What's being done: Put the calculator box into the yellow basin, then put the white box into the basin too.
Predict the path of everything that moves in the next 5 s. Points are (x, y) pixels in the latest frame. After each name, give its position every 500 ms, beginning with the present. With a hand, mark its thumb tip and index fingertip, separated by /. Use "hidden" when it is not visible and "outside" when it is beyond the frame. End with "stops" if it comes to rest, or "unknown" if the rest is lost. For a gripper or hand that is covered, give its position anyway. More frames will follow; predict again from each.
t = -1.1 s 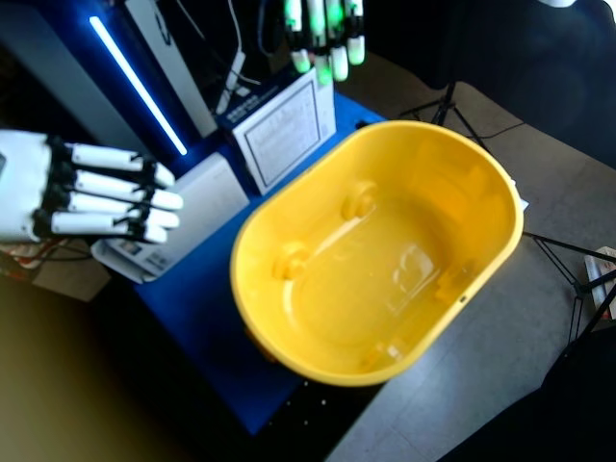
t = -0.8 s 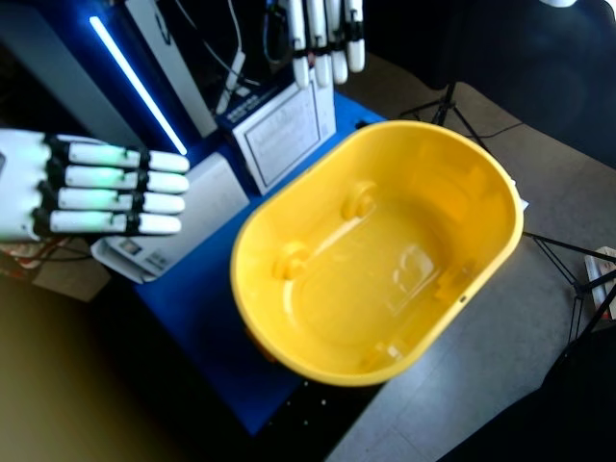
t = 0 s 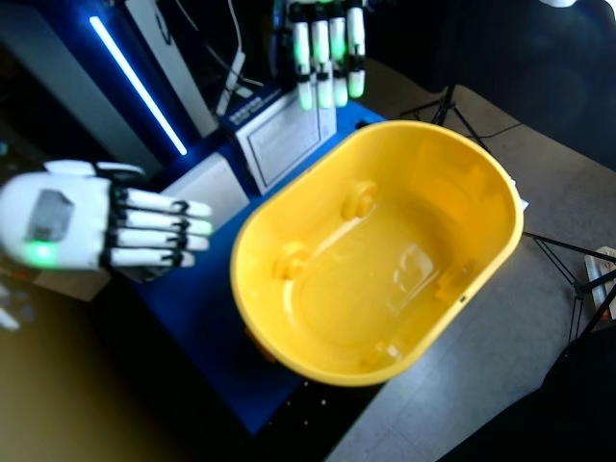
blue and white calculator box: (280, 126) (281, 126) (280, 118) (273, 90) (275, 58) (318, 46) (338, 136) (330, 217) (349, 244) (390, 268) (399, 287)
white box: (171, 218) (171, 218) (173, 215) (178, 212) (187, 212) (203, 209) (198, 212) (195, 209) (195, 207) (189, 205) (171, 174)
left robot hand: (143, 173)/(211, 211) (156, 182)/(213, 220) (158, 197)/(201, 219) (162, 197)/(207, 214) (172, 199)/(216, 216) (190, 197)/(233, 211) (183, 200)/(225, 215) (180, 197)/(223, 211) (179, 194)/(222, 207) (172, 191)/(216, 203) (150, 156)/(196, 156)
right robot hand: (280, 77)/(306, 109) (285, 88)/(313, 121) (289, 80)/(312, 110) (287, 44)/(311, 70) (288, 10)/(314, 26) outside (354, 82)/(379, 111) (350, 149)/(384, 185) (365, 180)/(404, 215) (348, 184)/(442, 235) (414, 154)/(553, 180)

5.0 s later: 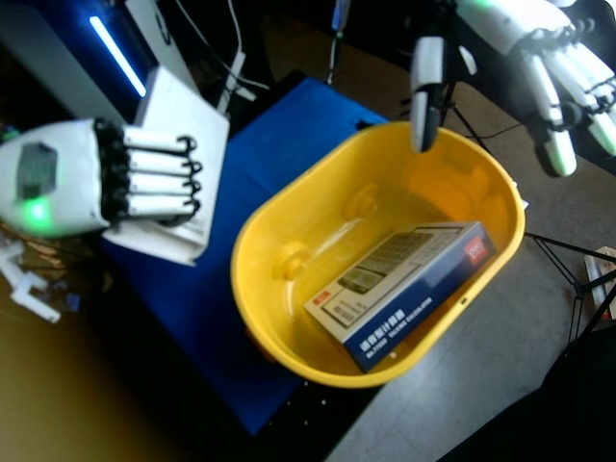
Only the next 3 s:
white box: (169, 170) (159, 166) (210, 178) (260, 190) (290, 213) (315, 238) (340, 263)
left robot hand: (147, 152)/(193, 151) (130, 135)/(181, 135) (185, 135)/(247, 128) (239, 135)/(312, 122) outside outside outside
right robot hand: (422, 150)/(565, 174) (441, 153)/(582, 174) (434, 161)/(574, 186) (428, 169)/(565, 198) (428, 160)/(565, 188) (431, 147)/(568, 173) (434, 134)/(571, 158)

